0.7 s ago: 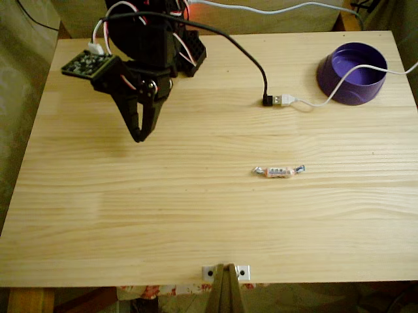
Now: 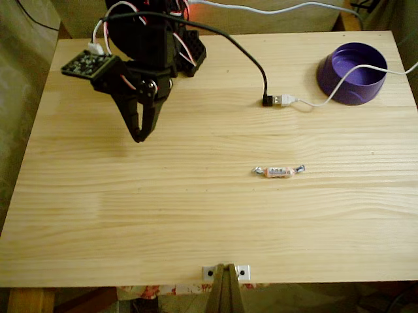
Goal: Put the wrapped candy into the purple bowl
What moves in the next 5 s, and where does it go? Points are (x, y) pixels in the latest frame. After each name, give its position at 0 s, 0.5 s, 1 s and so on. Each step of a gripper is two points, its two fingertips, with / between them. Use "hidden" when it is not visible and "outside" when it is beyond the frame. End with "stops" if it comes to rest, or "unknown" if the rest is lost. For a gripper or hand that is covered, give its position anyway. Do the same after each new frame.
gripper: (150, 146)/(149, 146) (150, 146)/(149, 146) (150, 146)/(149, 146) (153, 147)/(152, 146) (154, 147)/(153, 147) (148, 145)/(147, 145) (176, 140)/(176, 141) (236, 141)/(236, 142) (261, 158)/(261, 159) (284, 158)/(284, 167) (287, 162)/(286, 183)

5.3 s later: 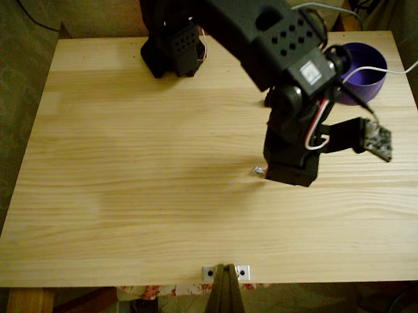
wrapped candy: (279, 171) (279, 171) (282, 168) (285, 164) (316, 128) (354, 83) (375, 54) (372, 47) (354, 72) (353, 72) hidden
gripper: (277, 170)/(275, 191) (272, 177)/(270, 198) (276, 174)/(274, 190) (276, 170)/(274, 179) (355, 112)/(351, 122) (390, 40)/(393, 48) (377, 55)/(379, 62) (370, 51)/(372, 58) (368, 56)/(374, 74) (353, 87)/(353, 87) (248, 153)/(248, 153)

